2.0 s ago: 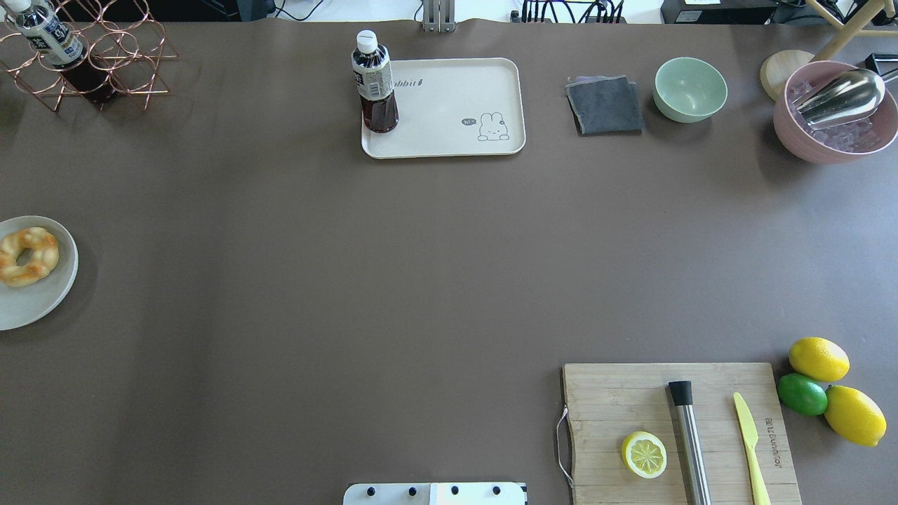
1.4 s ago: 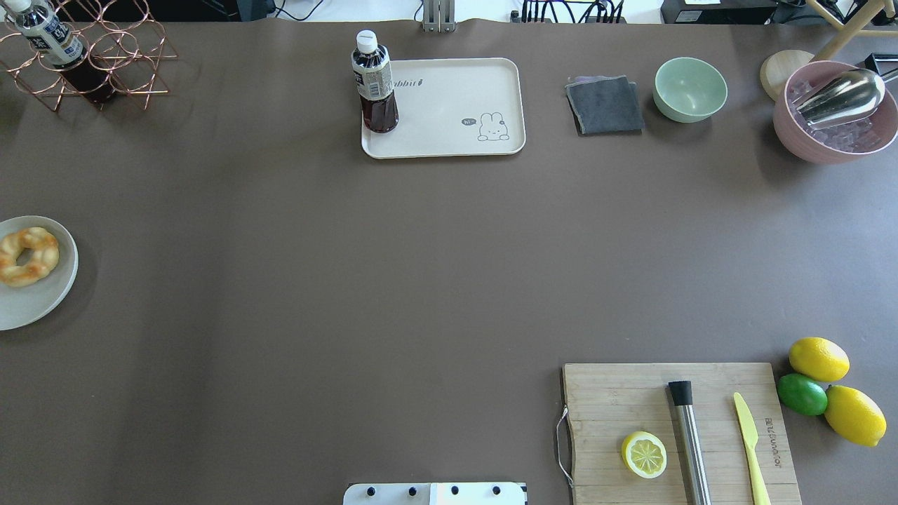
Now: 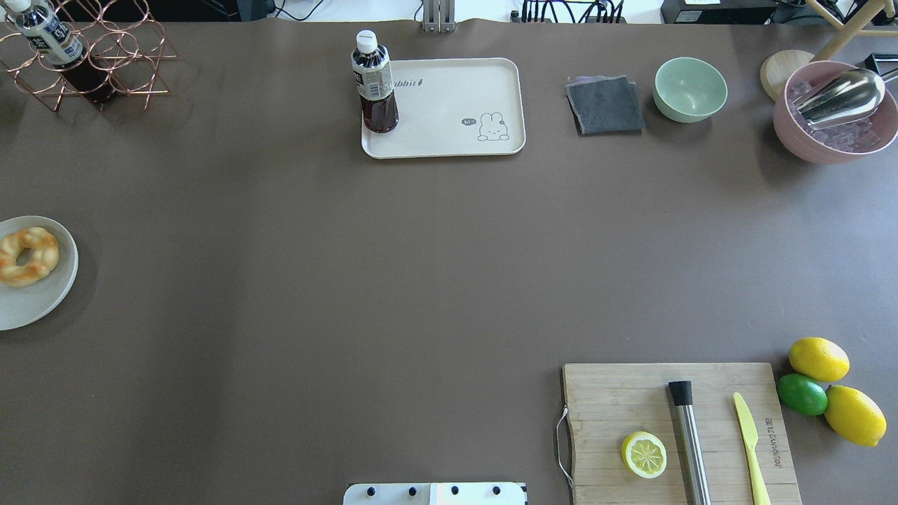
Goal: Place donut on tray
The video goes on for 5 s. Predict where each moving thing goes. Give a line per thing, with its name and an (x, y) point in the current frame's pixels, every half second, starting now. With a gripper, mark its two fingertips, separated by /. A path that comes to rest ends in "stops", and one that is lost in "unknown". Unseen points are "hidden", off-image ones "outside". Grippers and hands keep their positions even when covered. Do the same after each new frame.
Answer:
white round plate: (11, 274) (11, 274) (11, 274) (11, 274) (11, 274) (11, 274) (11, 274) (11, 274) (11, 271) (30, 254) (94, 218)
golden twisted donut: (25, 257) (25, 257) (25, 257) (25, 257) (25, 257) (25, 257) (25, 257) (25, 257) (26, 254) (43, 238) (100, 204)
robot's left gripper: outside outside outside outside outside outside outside outside outside outside (29, 224)/(32, 224)
robot's right gripper: outside outside outside outside (850, 190)/(892, 182) (845, 189)/(887, 183) (846, 190)/(888, 183) (847, 192)/(890, 185) (849, 194)/(891, 187) (849, 192)/(891, 185) (813, 156)/(859, 155)

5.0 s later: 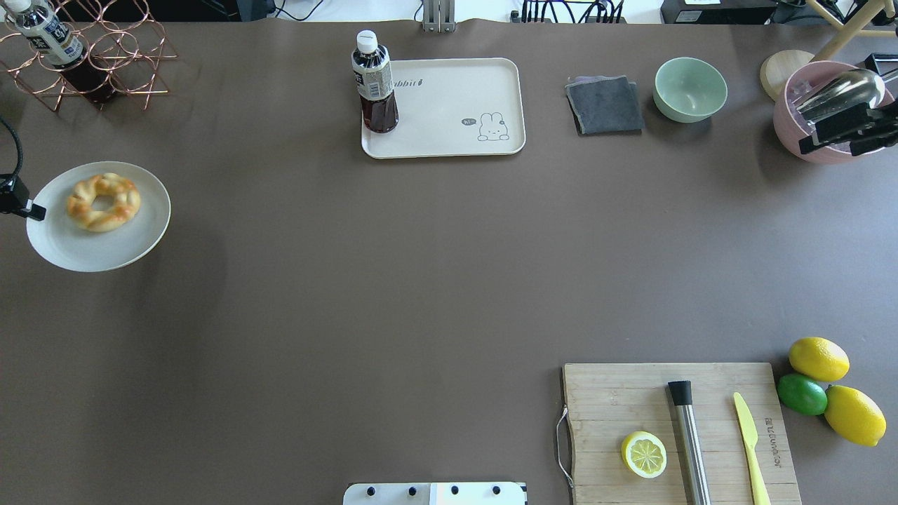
white round plate: (98, 216) (225, 185) (366, 190) (436, 199) (448, 197) (449, 193) (448, 193) (448, 192) (462, 187) (496, 166) (493, 124)
golden twisted donut: (104, 202) (225, 171) (358, 176) (423, 184) (434, 182) (433, 177) (430, 169) (428, 162) (442, 153) (480, 136) (489, 97)
robot's left gripper: (33, 221)/(35, 220) (155, 197)/(157, 196) (318, 208)/(320, 207) (376, 219)/(379, 217) (384, 217)/(386, 215) (381, 213)/(383, 212) (383, 211)/(385, 210) (385, 209)/(388, 207) (364, 213)/(395, 196) (338, 205)/(387, 176) (327, 209)/(376, 179)
robot's right gripper: (807, 153)/(854, 153) (698, 123)/(746, 132) (585, 126)/(636, 145) (491, 156)/(543, 176) (474, 185)/(520, 201) (489, 184)/(533, 199) (508, 191)/(513, 193) (507, 192)/(509, 193) (516, 193)/(518, 194) (552, 173)/(554, 174) (540, 139)/(542, 140)

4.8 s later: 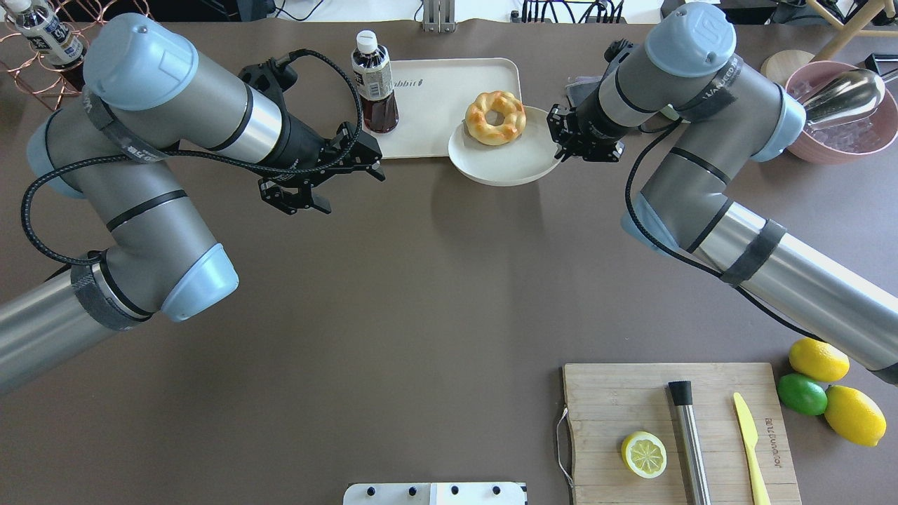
white round plate: (507, 146) (478, 99) (462, 100) stops
golden twisted donut: (495, 118) (482, 74) (472, 74) stops
robot's left gripper: (331, 207)/(380, 177) (319, 208)/(368, 178) (316, 206)/(364, 177) (314, 203)/(363, 174) (296, 191)/(344, 160) (231, 170)/(286, 152) (102, 124)/(161, 132) outside/(30, 118) outside outside outside
robot's right gripper: (556, 157)/(557, 158) (521, 121)/(522, 123) (497, 126)/(498, 127) (490, 130)/(492, 133) (485, 94)/(506, 123) (577, 84)/(619, 112) (717, 98)/(762, 107) (838, 142)/(885, 145) outside outside outside

